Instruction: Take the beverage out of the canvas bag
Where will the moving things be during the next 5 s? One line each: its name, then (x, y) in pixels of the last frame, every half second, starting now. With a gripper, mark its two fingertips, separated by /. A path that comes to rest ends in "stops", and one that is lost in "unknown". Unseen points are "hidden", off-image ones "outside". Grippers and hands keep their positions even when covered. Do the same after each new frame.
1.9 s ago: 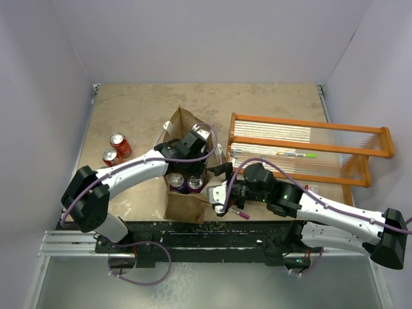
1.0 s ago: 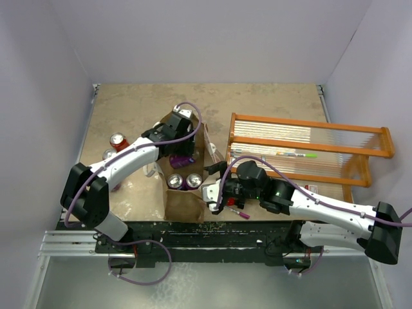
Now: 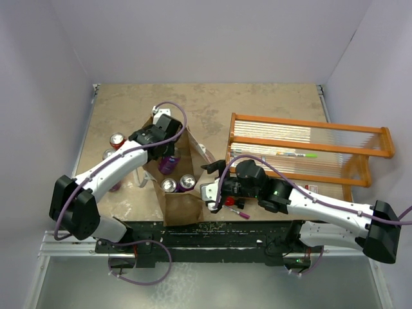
brown canvas bag: (179, 171) (179, 172) (179, 173) (179, 173) (179, 171) (179, 172) (178, 172) (181, 168) (183, 165) stops
purple soda can: (169, 163) (168, 164) (168, 164) (169, 164) (169, 164) (170, 165) (171, 164) (179, 158) (187, 154) (189, 154) (188, 149)
purple soda can: (170, 187) (170, 187) (170, 187) (170, 187) (170, 187) (170, 186) (170, 186) (171, 185) (173, 180) stops
robot's left gripper: (157, 150)/(167, 150) (154, 154)/(164, 153) (145, 158)/(155, 157) (149, 154)/(169, 154) (155, 156)/(178, 156) (158, 159)/(180, 158) (163, 159)/(178, 157) (171, 150)/(187, 151) (187, 142)/(201, 144) (183, 145)/(198, 147) (181, 139)/(196, 139)
robot's right gripper: (203, 194)/(200, 168) (202, 194)/(200, 168) (202, 194)/(199, 169) (202, 195)/(199, 169) (202, 194)/(199, 169) (201, 193)/(198, 167) (201, 191)/(198, 165) (202, 189)/(200, 163) (204, 186)/(202, 160) stops

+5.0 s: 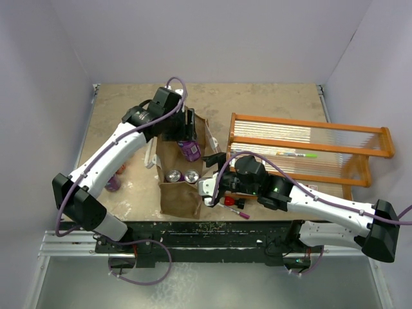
purple soda can: (189, 149) (183, 131) (163, 108) (147, 111) (142, 132) (143, 140) (142, 142) (142, 143) (140, 149) stops
robot's left gripper: (180, 139)/(196, 138) (173, 123)/(189, 119) (152, 92)/(170, 89) (132, 101)/(152, 98) (130, 125)/(148, 121) (133, 132)/(150, 128) (132, 135)/(150, 131) (132, 132)/(149, 127) (128, 141)/(144, 135) (129, 142)/(144, 137) (130, 145)/(144, 139)
robot's right gripper: (201, 184)/(200, 158) (201, 182)/(201, 156) (201, 181)/(202, 154) (195, 168)/(203, 139) (200, 101)/(229, 82) (256, 33)/(273, 48) (287, 5)/(295, 31) (241, 52)/(272, 59) (247, 75)/(281, 79) (243, 80)/(277, 80) (234, 86)/(269, 82)

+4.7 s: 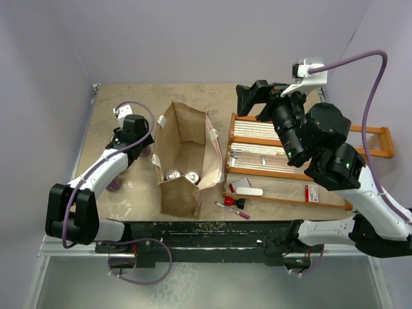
robot's left gripper: (131, 142)/(145, 136) (129, 146)/(143, 140) (128, 148)/(146, 140) (128, 135)/(149, 127) (144, 124)/(164, 120) (171, 137)/(185, 135) (177, 151)/(191, 148) (174, 171)/(188, 171) (178, 162)/(192, 162) (173, 157)/(190, 157) (173, 154)/(190, 155)
robot's right gripper: (239, 84)/(273, 81) (228, 89)/(262, 83) (208, 112)/(237, 96) (197, 162)/(210, 134) (192, 174)/(197, 145) (200, 189)/(200, 162) (198, 193)/(196, 167) (201, 195)/(198, 171) (199, 191)/(197, 164) (199, 192)/(198, 163) (207, 195)/(206, 165)

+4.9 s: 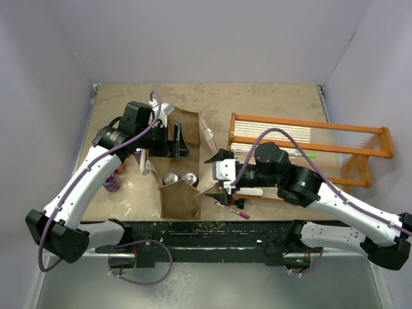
robot's left gripper: (173, 154)/(190, 155) (178, 155)/(194, 154) (180, 161)/(195, 160) (179, 170)/(193, 168) (178, 172)/(192, 172) (175, 168)/(191, 168) (179, 171)/(195, 171) (181, 176)/(195, 179) (186, 179)/(198, 184) (184, 181)/(202, 189) (182, 191)/(199, 198)
robot's right gripper: (204, 193)/(204, 163) (200, 199)/(197, 179) (193, 205)/(192, 195) (193, 223)/(192, 219) (204, 228)/(201, 219) (198, 203)/(197, 179) (192, 208)/(191, 205) (189, 216)/(188, 214) (195, 217)/(194, 216) stops

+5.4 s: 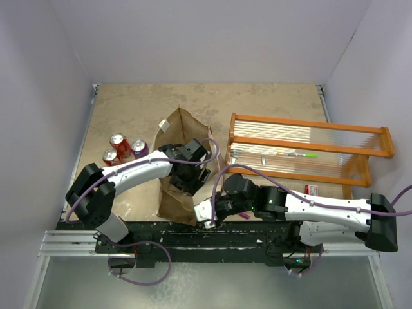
purple soda can: hidden hidden hidden (192, 145) (152, 133) hidden hidden (137, 174) (139, 170) stops
robot's left gripper: (183, 189)/(198, 196) (184, 182)/(199, 189) (185, 168)/(201, 176) (179, 153)/(197, 159) (140, 132)/(162, 136) (119, 149)/(140, 147) (127, 181)/(145, 174) (128, 182)/(143, 172) (133, 174)/(148, 166) (131, 173)/(150, 162) (129, 157)/(149, 145)
robot's right gripper: (195, 213)/(195, 212) (195, 212)/(194, 211) (195, 212)/(195, 211) (194, 211)/(194, 210) (194, 209)/(192, 198) (195, 193)/(192, 176) (187, 182)/(185, 159) (188, 179)/(188, 155) (188, 176)/(189, 153) (188, 176)/(189, 153) (184, 166)/(184, 141)

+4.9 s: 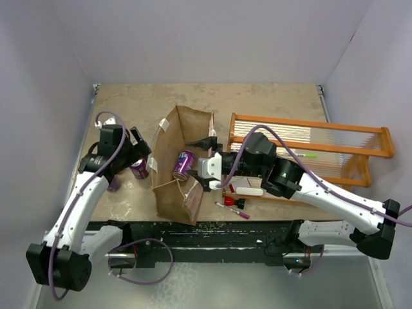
robot's left gripper: (129, 161)/(149, 149) (136, 147)/(155, 137) (147, 142)/(165, 134) (151, 138)/(171, 132) (148, 170)/(169, 164) (150, 186)/(169, 181) (152, 197)/(171, 192) (153, 207)/(169, 203) (155, 203)/(169, 201) (158, 199)/(170, 199) (158, 198)/(169, 198)
robot's right gripper: (185, 169)/(185, 144) (170, 157)/(173, 132) (176, 155)/(182, 130) (176, 156)/(185, 134) (184, 163)/(191, 143) (181, 181)/(182, 165) (179, 206)/(175, 194) (180, 203)/(177, 188) (177, 156)/(187, 150) (176, 160)/(188, 158) (182, 161)/(196, 163)

